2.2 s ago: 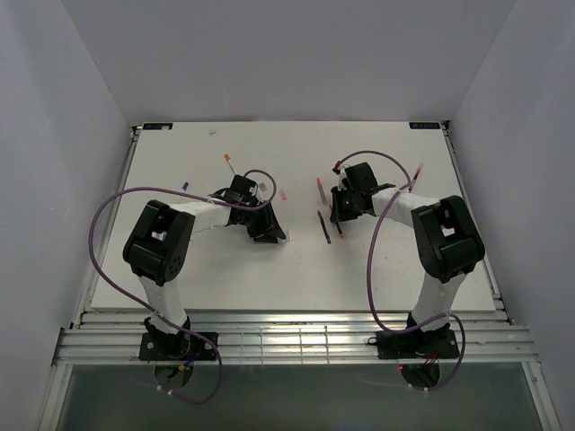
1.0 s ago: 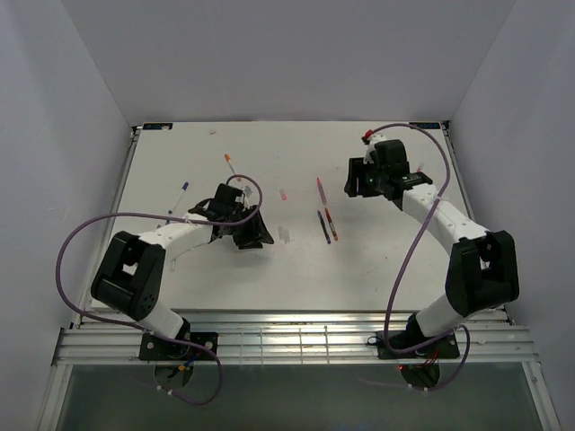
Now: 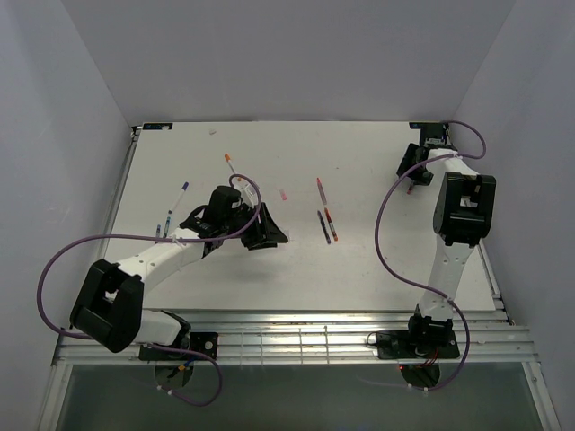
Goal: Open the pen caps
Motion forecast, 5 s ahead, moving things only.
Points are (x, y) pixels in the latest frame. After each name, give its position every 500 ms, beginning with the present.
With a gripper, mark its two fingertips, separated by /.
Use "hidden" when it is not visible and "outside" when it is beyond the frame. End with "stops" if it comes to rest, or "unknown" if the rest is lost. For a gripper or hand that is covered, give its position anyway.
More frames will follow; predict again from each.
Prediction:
pink-red pen: (416, 177) (408, 175) (373, 183) (321, 245) (302, 262) (299, 263) (297, 264) (305, 269) (318, 279) (335, 243) (351, 217)
clear pen cap: hidden hidden hidden (313, 230) (293, 247) (290, 249) (290, 248) hidden hidden hidden hidden
robot's left gripper: (277, 244)/(287, 239) (275, 248)/(286, 244) (272, 249)/(282, 244) (274, 250)/(286, 243) (285, 252)/(296, 244) (289, 247)/(295, 243) (292, 245)/(294, 243) (290, 240)/(292, 239) (270, 200)/(272, 198) (264, 236)/(266, 235) (271, 235)/(273, 234)
robot's right gripper: (402, 178)/(416, 183) (410, 179)/(410, 179) (366, 183)/(366, 183) (321, 246)/(321, 246) (300, 261)/(300, 261) (296, 263)/(296, 263) (292, 264)/(298, 261) (292, 261)/(293, 261) (318, 298)/(319, 298) (332, 230)/(332, 230) (353, 212)/(354, 211)

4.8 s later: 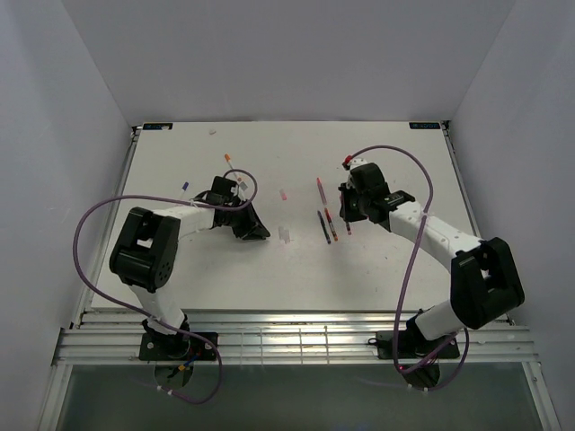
pink-red pen: (346, 216) (357, 217) (351, 216) (342, 222) (334, 226) (332, 226) (333, 226) (333, 226) (333, 226) (333, 226) hidden
white marker with orange ends: (233, 167) (233, 167) (233, 167) (233, 167) (233, 167) (233, 167) (233, 167) (233, 167) (231, 167) (234, 175) (266, 205)
orange marker cap: (227, 158) (227, 158) (227, 158) (227, 158) (227, 158) hidden hidden hidden hidden hidden (266, 190)
robot's left gripper: (266, 236)/(269, 234) (273, 235)/(277, 233) (273, 236)/(280, 231) (263, 236)/(276, 229) (254, 198)/(270, 189) (231, 170)/(246, 161) (224, 160)/(239, 153) (223, 169)/(235, 165) (229, 166)/(230, 166) (230, 175)/(231, 175) (262, 209)/(263, 208)
robot's right gripper: (343, 214)/(343, 214) (353, 216)/(353, 216) (348, 215)/(348, 215) (341, 218)/(343, 218) (336, 216)/(344, 215) (342, 213)/(352, 211) (342, 231)/(352, 229) (341, 233)/(350, 231) (341, 234)/(350, 232) (335, 234)/(344, 233) (292, 247)/(303, 243)

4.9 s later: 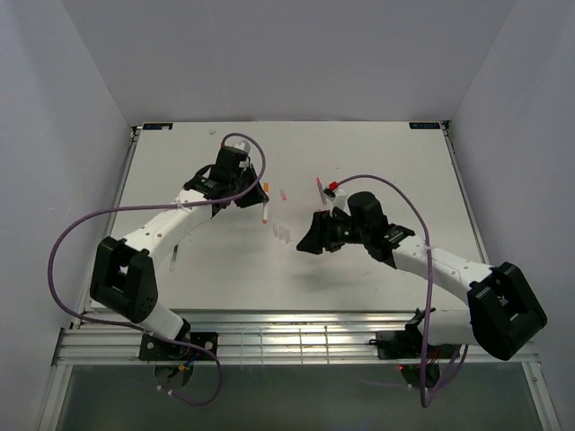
white marker with orange ends: (266, 203) (266, 217) (267, 232) (267, 239) (267, 252) (266, 256) (270, 264) (306, 249) (336, 207) (346, 185) (342, 184)
orange marker cap: (266, 188) (266, 201) (265, 215) (262, 222) (261, 235) (260, 239) (259, 226) (251, 203) (263, 196) (269, 192) (270, 192)
robot's left gripper: (263, 198)/(264, 198) (262, 233)/(263, 232) (264, 236)/(265, 236) (265, 235)/(266, 234) (258, 238)/(271, 231) (265, 234)/(266, 234) (263, 225)/(265, 224) (253, 197)/(254, 196) (267, 194)/(268, 194) (273, 191)/(274, 190) (270, 192)/(274, 191)
robot's right gripper: (297, 246)/(308, 243) (273, 255)/(284, 251) (261, 249)/(271, 247) (262, 250)/(263, 250) (264, 263)/(264, 263) (264, 267)/(265, 267) (267, 267)/(269, 267) (304, 263)/(306, 262) (343, 202)/(345, 201) (344, 192)/(345, 191) (339, 193)/(340, 193)

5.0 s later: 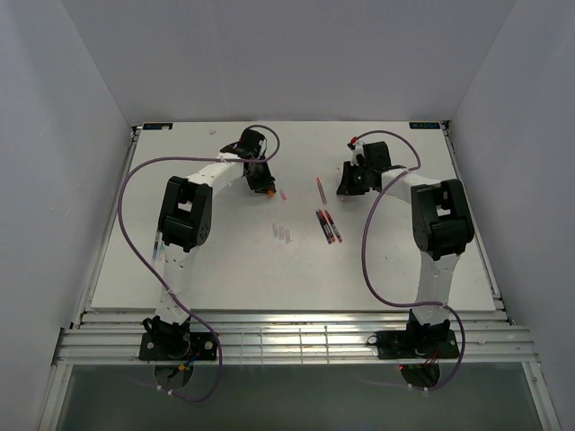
white marker with blue ends: hidden hidden hidden (178, 198) (178, 198) (176, 197) (174, 197) (186, 192) (225, 201) (273, 223) (271, 227)
blue marker cap: hidden hidden hidden (185, 186) hidden hidden hidden hidden (227, 188) (274, 205) (269, 209)
robot's left gripper: (270, 192)/(274, 191) (269, 192)/(275, 190) (258, 190)/(265, 187) (206, 174)/(215, 167) (185, 187)/(196, 183) (172, 193)/(184, 191) (167, 194)/(178, 193) (182, 189)/(184, 188) (213, 178)/(215, 177) (277, 222)/(278, 221) (269, 222)/(270, 221)
robot's right gripper: (339, 192)/(340, 192) (338, 190)/(340, 190) (335, 190)/(339, 189) (332, 189)/(339, 189) (329, 192)/(342, 191) (319, 219)/(331, 216) (318, 214)/(330, 211) (320, 211)/(332, 208) (317, 232)/(329, 229) (300, 249)/(309, 246) (278, 259)/(286, 254)

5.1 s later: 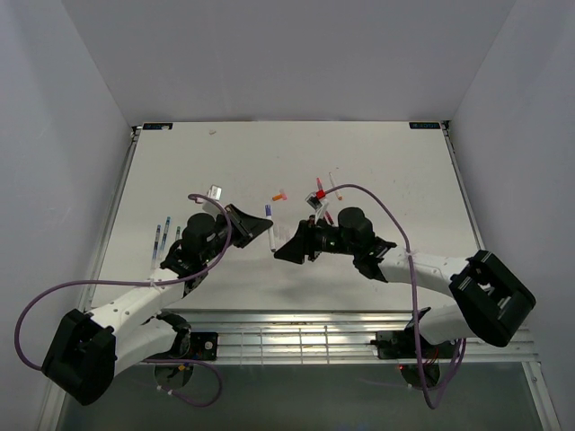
white marker with blue ends: (270, 228) (270, 232) (272, 238) (274, 244) (278, 237) (297, 213) (345, 189) (352, 185) (350, 182) (344, 182) (341, 184)
blue marker cap: (268, 210) (269, 214) (267, 220) hidden hidden (278, 200) (246, 185) (253, 190) (260, 192) (264, 196) (271, 196)
robot's left gripper: (270, 223)/(271, 222) (270, 226)/(271, 225) (269, 226)/(272, 224) (270, 224)/(272, 223) (270, 211)/(272, 209) (270, 187)/(273, 186) (243, 182)/(246, 180) (253, 189)/(256, 188) (262, 188)/(264, 187) (263, 194)/(266, 193) (254, 195)/(265, 190)
robot's right gripper: (274, 254)/(281, 249) (263, 242)/(267, 239) (266, 243)/(267, 243) (270, 256)/(270, 255) (271, 240)/(273, 240) (310, 221)/(312, 220) (343, 200)/(345, 199) (349, 193)/(351, 193) (348, 189)/(349, 189) (343, 185)/(347, 185) (338, 190)/(346, 190)

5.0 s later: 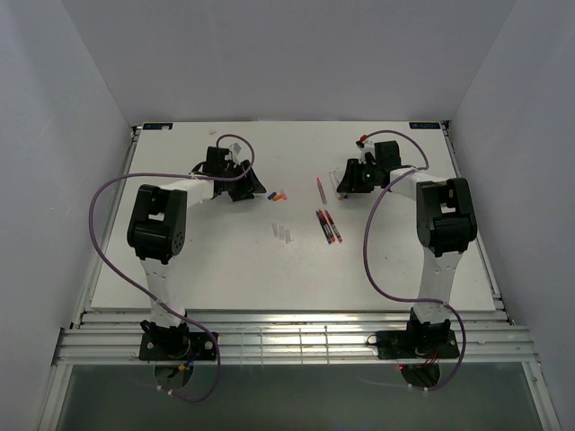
green pen with clear cap: hidden (175, 248) (175, 248) (175, 248) (175, 248) (175, 248) (175, 248) (177, 246) (189, 239) (222, 225) (266, 231)
robot's left gripper: (252, 195)/(264, 190) (217, 171)/(235, 164) (174, 225)/(189, 217) (176, 235)/(188, 223) (169, 234)/(184, 224) (164, 232)/(180, 225) (169, 240)/(182, 234) (174, 240)/(179, 238) (186, 234)/(187, 233) (227, 212)/(228, 212) (274, 224)/(275, 224)
robot's right gripper: (338, 190)/(346, 190) (335, 190)/(344, 190) (313, 214)/(321, 210) (313, 219)/(322, 216) (313, 221)/(322, 218) (313, 223)/(322, 220) (313, 224)/(322, 220) (313, 225)/(322, 221) (314, 225)/(322, 221) (312, 226)/(321, 223) (289, 224)/(295, 225)

